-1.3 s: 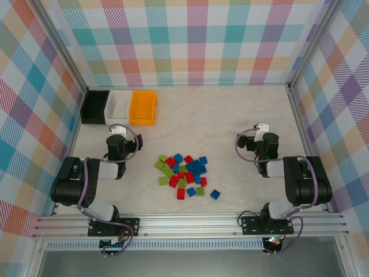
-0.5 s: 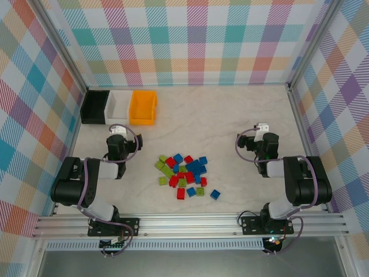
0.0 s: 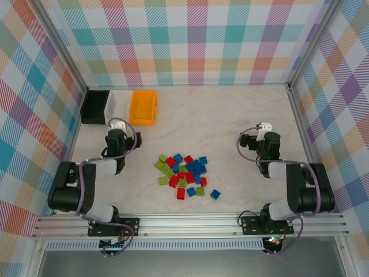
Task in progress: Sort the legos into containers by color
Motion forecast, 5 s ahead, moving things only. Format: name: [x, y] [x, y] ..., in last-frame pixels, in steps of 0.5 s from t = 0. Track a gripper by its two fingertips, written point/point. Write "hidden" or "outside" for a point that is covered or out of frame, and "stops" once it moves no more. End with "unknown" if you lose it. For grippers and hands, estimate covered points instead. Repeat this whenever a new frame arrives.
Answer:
black, white and orange bin set: [119, 107] [119, 107] [119, 107] [119, 107] [135, 110] [151, 113] [167, 117] [167, 117] [168, 118] [173, 119] [181, 122]
robot's left gripper: [116, 135]/[136, 133] [107, 108]/[124, 96] [122, 117]/[138, 105] [148, 102]/[162, 97] [148, 111]/[159, 108] [165, 116]/[173, 114] [200, 126]/[209, 124] [158, 114]/[179, 108] [118, 138]/[140, 130] [119, 140]/[141, 132] [122, 140]/[144, 133]
robot's right gripper: [244, 133]/[263, 133] [254, 121]/[272, 131] [243, 118]/[261, 126] [236, 131]/[254, 136] [234, 130]/[252, 136] [235, 129]/[253, 135] [233, 132]/[248, 137] [205, 120]/[216, 122] [202, 119]/[207, 119] [210, 123]/[213, 123] [225, 126]/[227, 126]

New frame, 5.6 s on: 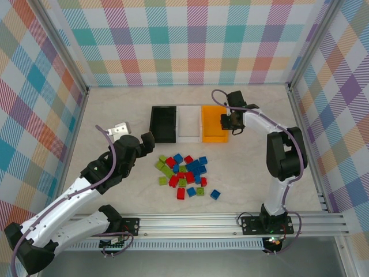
small blue lego brick: [215, 194] [215, 194] [215, 194] hidden hidden hidden [208, 122] hidden hidden hidden [209, 121]
robot's left gripper: [124, 141]/[146, 134] [125, 141]/[146, 134] [126, 143]/[147, 135] [126, 145]/[147, 137] [126, 145]/[147, 137] [129, 146]/[150, 138] [133, 152]/[153, 145] [148, 163]/[163, 160] [156, 178]/[167, 176] [159, 178]/[166, 177] [154, 165]/[160, 164]
robot's right gripper: [225, 125]/[227, 125] [217, 128]/[231, 128] [210, 184]/[224, 183] [210, 196]/[223, 192] [216, 194]/[222, 192] [211, 142]/[217, 142] [209, 119]/[218, 119] [208, 119]/[220, 120] [210, 131]/[223, 132] stops

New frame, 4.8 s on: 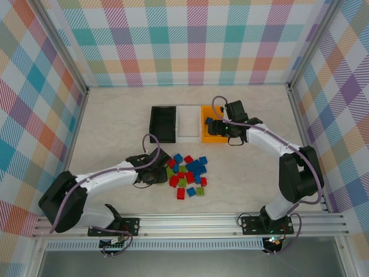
small green lego brick: [161, 181] hidden hidden hidden [162, 125] stops
small blue lego brick: [202, 170] [202, 170] hidden hidden hidden hidden hidden hidden hidden hidden [215, 128]
robot's left gripper: [157, 177]/[163, 177] [151, 127]/[156, 125] [151, 118]/[162, 114] [152, 126]/[173, 121] [138, 161]/[158, 154] [138, 161]/[158, 155] [138, 162]/[158, 156] [138, 163]/[158, 156] [139, 163]/[159, 157] [140, 164]/[160, 158] [148, 167]/[163, 163]
robot's right gripper: [211, 129]/[223, 130] [212, 134]/[224, 135] [212, 140]/[224, 141] [201, 162]/[212, 160] [200, 172]/[210, 170] [209, 170]/[219, 168] [205, 167]/[216, 165] [208, 166]/[215, 164] [207, 130]/[214, 130] [205, 119]/[217, 119] [205, 122]/[217, 123]

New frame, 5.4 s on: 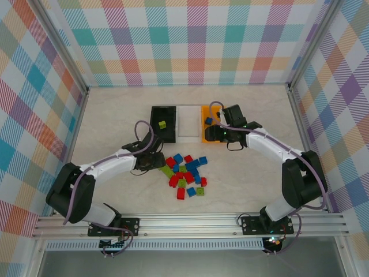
small green lego brick: [159, 165] [158, 166] hidden hidden hidden hidden hidden hidden [168, 127] stops
robot's left gripper: [150, 164]/[161, 162] [152, 164]/[160, 162] [140, 169]/[157, 164] [140, 175]/[151, 173] [148, 155]/[153, 153] [158, 122]/[163, 121] [156, 120]/[175, 115] [148, 149]/[169, 144] [141, 158]/[162, 152] stops
robot's right gripper: [207, 135]/[220, 135] [207, 133]/[220, 133] [207, 133]/[220, 133] [207, 134]/[220, 134] [208, 134]/[221, 134] [209, 138]/[222, 138] [208, 153]/[220, 152] [198, 193]/[210, 189] [196, 193]/[208, 188] [198, 191]/[207, 188] [201, 184]/[208, 181]

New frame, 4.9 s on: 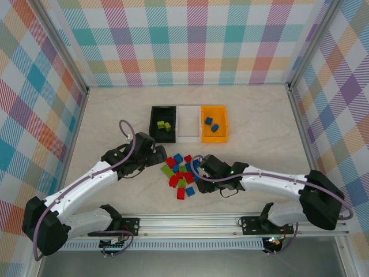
red lego brick: [174, 181] [174, 181] [174, 181] [174, 181] [174, 180] [175, 179] hidden hidden [192, 124] stops
robot's left gripper: [141, 159]/[161, 153] [135, 166]/[156, 159] [138, 169]/[158, 162] [152, 174]/[170, 172] [168, 177]/[179, 178] [167, 176]/[176, 178] [172, 163]/[179, 164] [184, 122]/[190, 122] [181, 121]/[197, 121] [152, 135]/[174, 131] [143, 155]/[164, 150]
robot's right gripper: [200, 186]/[208, 183] [175, 137]/[182, 135] [157, 116]/[168, 114] [166, 120]/[177, 118] [189, 135]/[201, 133] [194, 135]/[206, 134] [199, 135]/[211, 135] [205, 143]/[218, 143] [204, 146]/[217, 146] [190, 180]/[200, 176] [201, 175]/[210, 174]

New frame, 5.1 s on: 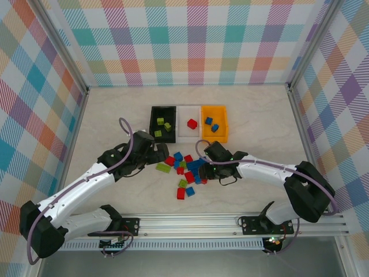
small red lego brick: [204, 179] [204, 179] [206, 175] [200, 152] [190, 125] [191, 129] stops
red lego brick: [180, 194] [180, 194] [180, 194] [180, 194] [180, 194] [180, 194] hidden hidden hidden hidden [184, 132]
robot's left gripper: [143, 155]/[164, 150] [142, 156]/[163, 151] [142, 156]/[163, 151] [144, 160]/[164, 156] [149, 168]/[170, 166] [163, 185]/[181, 188] [171, 191]/[184, 196] [175, 185]/[181, 187] [184, 125]/[190, 125] [184, 123]/[200, 123] [161, 143]/[183, 142]
robot's right gripper: [202, 174]/[210, 174] [200, 174]/[209, 174] [205, 179]/[210, 179] [196, 137]/[200, 137] [182, 120]/[192, 120] [192, 126]/[203, 125] [202, 142]/[213, 141] [203, 143]/[215, 142] [206, 148]/[218, 148] [205, 151]/[216, 150] [188, 186]/[199, 181]

